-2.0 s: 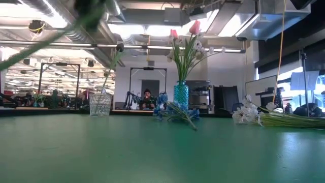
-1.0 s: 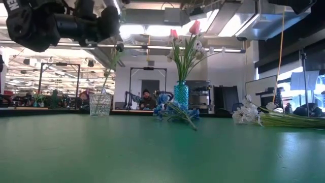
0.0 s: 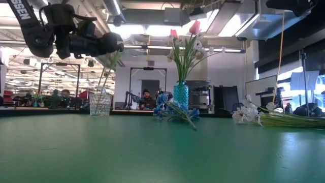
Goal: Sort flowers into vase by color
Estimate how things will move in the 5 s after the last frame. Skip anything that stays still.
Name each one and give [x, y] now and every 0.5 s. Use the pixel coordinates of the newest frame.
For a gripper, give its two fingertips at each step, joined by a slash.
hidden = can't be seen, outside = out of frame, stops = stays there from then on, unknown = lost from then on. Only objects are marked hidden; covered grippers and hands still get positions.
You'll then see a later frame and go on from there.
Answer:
dark tulip with long stem: [109, 52] [111, 55] [112, 57] [114, 60] [112, 61] [107, 59] [106, 54] [104, 42] [96, 47] [88, 52] [84, 54]
robot's left gripper: [110, 49]/[110, 49] [112, 50]/[112, 50] [114, 52]/[114, 52] [120, 60]/[120, 60] [110, 60]/[110, 60] [108, 59]/[108, 59] [98, 58]/[106, 62] [94, 42]/[106, 45] [90, 41]/[102, 43] [86, 33]/[98, 34] [88, 22]/[101, 22]
robot's right gripper: outside/[269, 4] outside/[268, 4] outside/[265, 5] outside/[264, 5] outside/[265, 7] outside/[265, 7] outside/[265, 9] outside/[267, 20] stops

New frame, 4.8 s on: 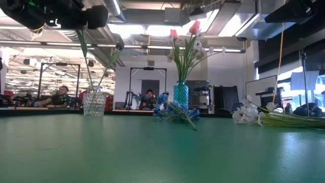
dark tulip with long stem: [84, 53] [84, 54] [72, 55] stops
compact blue flower bunch: [176, 111] [176, 111] [176, 111] [176, 111] [176, 111] [176, 111] [176, 111] [176, 112] [183, 108] [188, 87] hidden
robot's left gripper: [86, 28]/[98, 28] [95, 10]/[107, 11] outside outside [173, 92]/[189, 81] [184, 105]/[201, 100] [180, 114]/[198, 112] [178, 115]/[189, 114] [183, 124]/[188, 124] [158, 72]/[159, 72] outside

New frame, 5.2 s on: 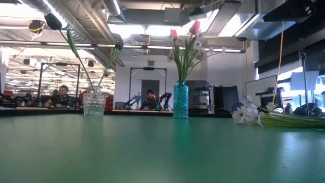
dark tulip with long stem: [73, 54] [73, 54] [73, 54] [73, 54] [73, 54] [74, 55] [75, 55] [75, 55] [77, 57] [78, 58] [80, 59]
compact blue flower bunch: hidden [142, 23] [144, 19] [131, 28] [114, 36] [108, 41] [107, 49] [106, 57] [108, 59] [111, 61] [113, 62]
robot's left gripper: outside [137, 22]/[137, 22] [136, 13]/[136, 13] [129, 41]/[129, 41] [108, 46]/[108, 46] [108, 42]/[108, 42] [110, 52]/[110, 52] [103, 65]/[103, 65] [105, 70]/[105, 70] [108, 72]/[108, 72] [110, 70]/[113, 70]
robot's right gripper: outside/[265, 19] outside/[264, 18] outside/[264, 17] outside/[264, 17] outside/[263, 20] [281, 2]/[263, 22] [281, 2]/[263, 22] [277, 2]/[262, 21] stops

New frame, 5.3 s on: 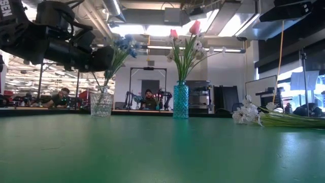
robot's left gripper: [107, 68]/[113, 68] [100, 61]/[110, 62] [126, 22]/[132, 13] outside outside outside outside outside outside outside outside
robot's right gripper: [276, 2]/[261, 19] [276, 2]/[261, 19] outside/[261, 18] outside/[262, 12] outside/[263, 10] outside/[262, 9] outside outside outside outside outside

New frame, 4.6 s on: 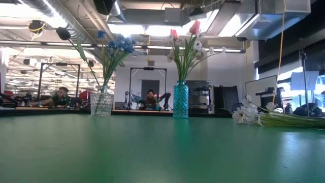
loose blue flower bunch: hidden hidden hidden [281, 51] [276, 52] [271, 52] [268, 58] [264, 64] hidden hidden hidden
robot's left gripper: outside outside outside [202, 3]/outside [186, 53]/[193, 43] [186, 64]/[193, 59] [189, 62]/[189, 61] [179, 70]/[179, 70] [168, 21]/[168, 21] outside outside
robot's right gripper: outside outside outside [297, 38]/[296, 38] [277, 37]/[277, 38] [277, 36]/[277, 36] [280, 34]/[276, 35] outside outside outside outside

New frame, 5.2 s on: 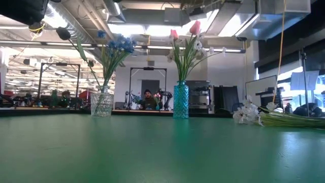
loose blue flower bunch: hidden hidden hidden hidden hidden hidden [104, 6] [125, 8] [139, 10] [141, 11] [137, 12]
robot's left gripper: outside outside outside outside outside outside outside outside [139, 11]/[144, 1] [135, 9]/outside [133, 16]/[138, 7]

